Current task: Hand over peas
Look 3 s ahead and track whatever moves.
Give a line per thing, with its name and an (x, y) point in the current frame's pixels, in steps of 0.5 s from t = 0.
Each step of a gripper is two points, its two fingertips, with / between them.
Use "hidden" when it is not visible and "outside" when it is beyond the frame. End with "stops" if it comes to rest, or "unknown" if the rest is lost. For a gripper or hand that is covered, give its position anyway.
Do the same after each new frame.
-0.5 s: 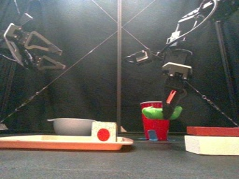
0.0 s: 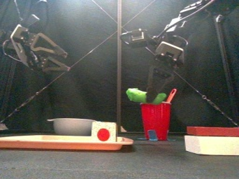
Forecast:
green plush pea pod: (146, 97) (134, 88) (123, 79) (121, 76) stops
left gripper: (67, 55)/(70, 69) (89, 56)/(90, 70) (109, 58)/(109, 72) (117, 62)/(112, 78) (118, 64)/(113, 81) (119, 69)/(115, 79) (119, 71)/(116, 78)
right gripper: (149, 104)/(151, 101) (136, 94)/(138, 91) (123, 84)/(125, 81) (121, 81)/(122, 78) stops

